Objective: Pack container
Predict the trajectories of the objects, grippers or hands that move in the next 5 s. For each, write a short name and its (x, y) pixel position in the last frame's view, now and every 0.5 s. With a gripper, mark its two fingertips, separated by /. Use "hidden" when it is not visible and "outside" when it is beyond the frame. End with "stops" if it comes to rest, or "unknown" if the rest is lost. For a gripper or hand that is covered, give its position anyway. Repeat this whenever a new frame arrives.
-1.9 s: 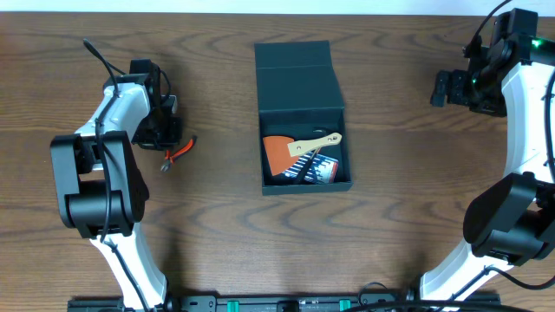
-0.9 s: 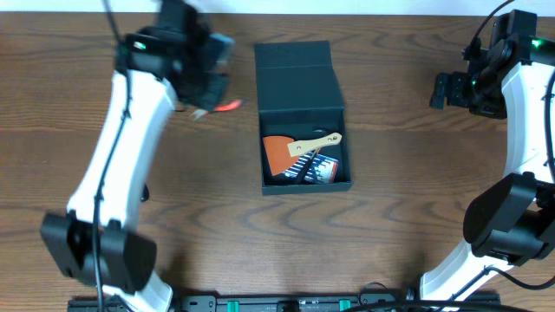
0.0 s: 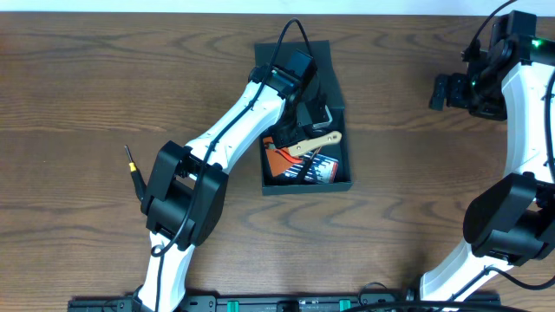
robot's left gripper: (288, 131)/(292, 145) (262, 124)/(275, 156) (107, 84)/(163, 103) (72, 151)/(121, 137) (115, 191)/(155, 176) (123, 191)/(160, 177) (121, 183)/(158, 170) (122, 186)/(159, 172) (121, 194)/(158, 180) (118, 195)/(156, 180) (119, 193)/(154, 178)

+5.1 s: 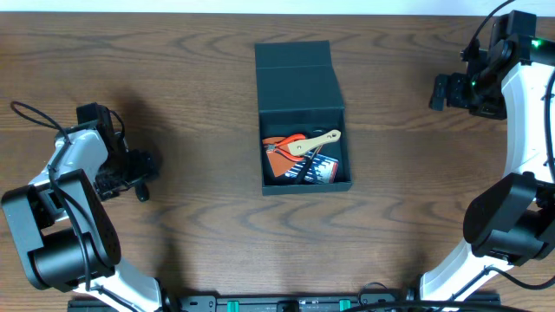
black and yellow screwdriver: (137, 175) (135, 176) (134, 176) (139, 169) (175, 127) hidden hidden (311, 154) stops
robot's left gripper: (121, 192)/(152, 178) (129, 188)/(144, 182) (133, 186)/(139, 184) (137, 185)/(139, 184) (174, 134)/(176, 134) (277, 125)/(278, 127) (294, 140)/(294, 142) (284, 135)/(295, 168) (238, 79)/(268, 113) (212, 71)/(217, 72) (237, 88)/(237, 88)
robot's right gripper: (431, 105)/(475, 112) (431, 106)/(475, 113) (431, 106)/(475, 113) (431, 106)/(475, 113) (431, 106)/(474, 114) (430, 109)/(474, 117) (430, 109)/(474, 117) (430, 109)/(474, 117) (441, 108)/(441, 108) (389, 90)/(389, 90) (355, 101)/(355, 101)

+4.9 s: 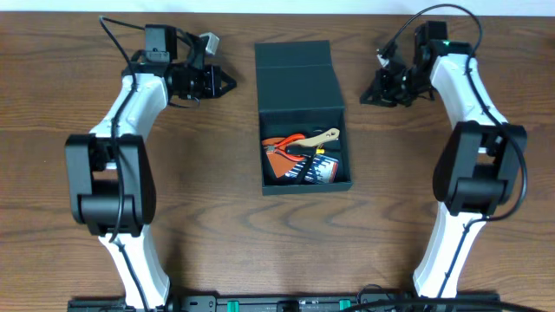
dark box with hinged lid: (303, 119) (303, 119) (301, 118) (300, 117) (299, 111) (298, 101) (304, 98) (306, 130) (306, 152) stops
robot's left gripper: (234, 84)/(235, 84) (243, 92)/(243, 92) (251, 93)/(251, 93) (255, 93)/(255, 93) (256, 92)/(256, 92) (260, 75)/(260, 75) (266, 68)/(266, 68) (259, 99)/(259, 98) (219, 101)/(220, 101) (229, 110)/(229, 110) (257, 113)/(258, 113)
robot's right gripper: (360, 100)/(360, 100) (339, 97)/(339, 97) (337, 91)/(337, 91) (337, 89)/(337, 89) (334, 86)/(334, 86) (329, 84)/(329, 84) (337, 82)/(337, 82) (340, 102)/(341, 103) (366, 95)/(366, 95) (403, 89)/(403, 89) (355, 123)/(355, 123)

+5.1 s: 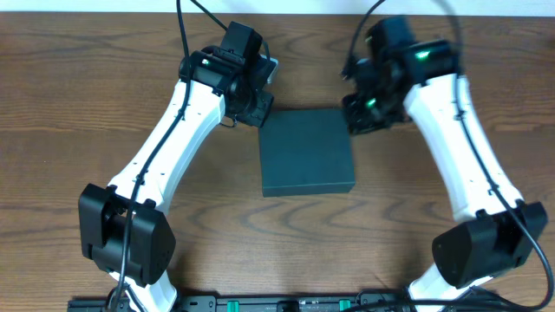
robot's left gripper: (258, 112)/(259, 113) (268, 126)/(268, 126) (269, 132)/(270, 132) (205, 85)/(242, 101) (126, 89)/(176, 96) (121, 157)/(175, 160) (124, 185)/(176, 187) stops
robot's right gripper: (347, 129)/(347, 129) (324, 160)/(324, 160) (322, 158)/(322, 158) (345, 109)/(355, 107) (401, 73)/(446, 74) (420, 144)/(471, 150) (418, 177)/(467, 187) (413, 199)/(461, 208) (409, 200)/(459, 207) (392, 172)/(443, 168) (379, 178)/(427, 171)

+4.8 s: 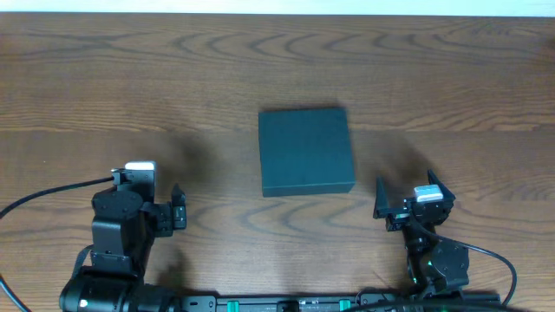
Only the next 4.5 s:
robot's left gripper: (125, 185)/(176, 187) (125, 185)/(176, 187) (125, 185)/(176, 187) (127, 203)/(179, 206) (136, 167)/(186, 169) (149, 175)/(196, 180) stops

